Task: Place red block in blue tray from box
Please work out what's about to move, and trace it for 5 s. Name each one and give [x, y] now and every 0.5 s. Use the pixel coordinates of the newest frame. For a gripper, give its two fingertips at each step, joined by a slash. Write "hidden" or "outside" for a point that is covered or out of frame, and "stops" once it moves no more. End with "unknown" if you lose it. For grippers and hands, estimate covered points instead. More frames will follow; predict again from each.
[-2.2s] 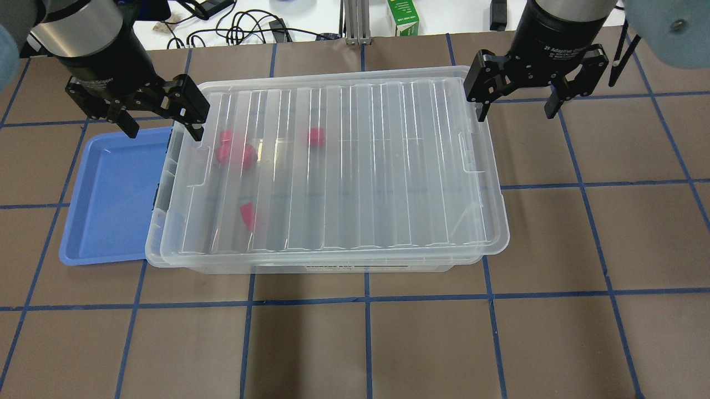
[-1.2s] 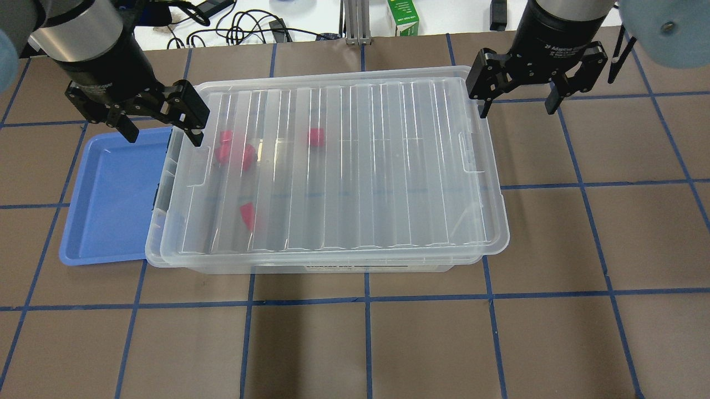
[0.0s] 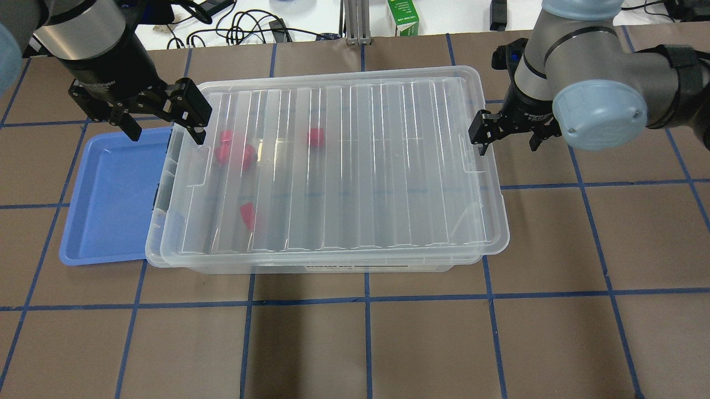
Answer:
clear plastic lid: [334, 164] [351, 163] [390, 162] [416, 162] [427, 161] [438, 161] stops
red block: [251, 216] [251, 216] [251, 216] [251, 216] [251, 216] [251, 216] [251, 216] [250, 215] [249, 214] [247, 212] [233, 190]
robot's left gripper: [141, 136]/[200, 139] [140, 134]/[199, 137] [151, 135]/[209, 136] [165, 138]/[220, 137] [188, 147]/[236, 146] [202, 164]/[245, 161] [213, 183]/[254, 175] [224, 210]/[262, 198] [229, 227]/[266, 212] [239, 228]/[266, 217] [239, 199]/[254, 194]
robot's right gripper: [484, 146]/[531, 143] [502, 149]/[549, 142] [537, 146]/[585, 137] [569, 143]/[619, 135] [585, 144]/[635, 137] [592, 134]/[644, 128] [583, 97]/[639, 96] [515, 93]/[575, 94] [479, 110]/[539, 114] stops

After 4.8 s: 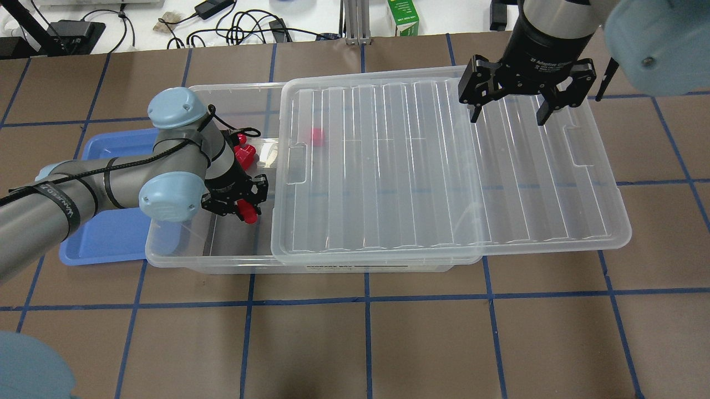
clear plastic lid: [444, 161] [444, 161] [444, 161] [444, 161] [444, 161] [433, 161] [386, 163] [350, 165] [338, 166] stops
red block: [246, 211] [213, 159] [151, 142] [115, 163] [125, 185] [133, 186] stops
robot's left gripper: [244, 217]/[258, 212] [219, 163]/[236, 159] [149, 143]/[167, 143] [105, 170]/[120, 170] [122, 189]/[136, 189] [99, 169]/[134, 168] [88, 110]/[132, 109] [150, 105]/[204, 104] [152, 120]/[210, 121] [149, 127]/[207, 126] [150, 127]/[208, 127]
robot's right gripper: [476, 114]/[536, 117] [481, 110]/[542, 114] [569, 102]/[630, 104] [637, 129]/[690, 125] [629, 155]/[680, 151] [601, 158]/[650, 155] [549, 153]/[596, 149] [513, 155]/[559, 151] [500, 148]/[547, 143] [501, 100]/[558, 96] [474, 106]/[536, 104]

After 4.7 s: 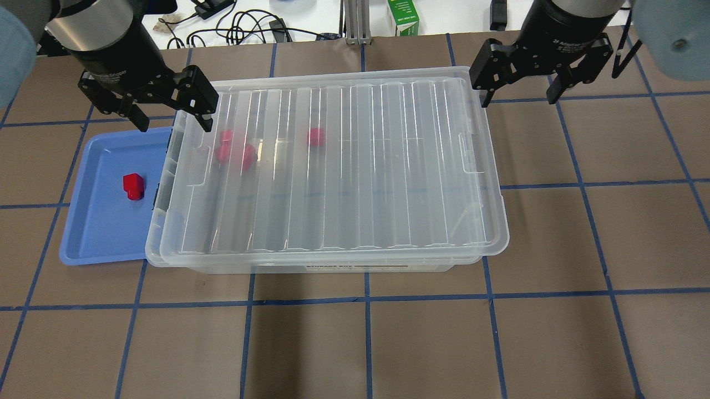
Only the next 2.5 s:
robot's right gripper: [487, 98]/[548, 96] [473, 107]/[536, 105] stops

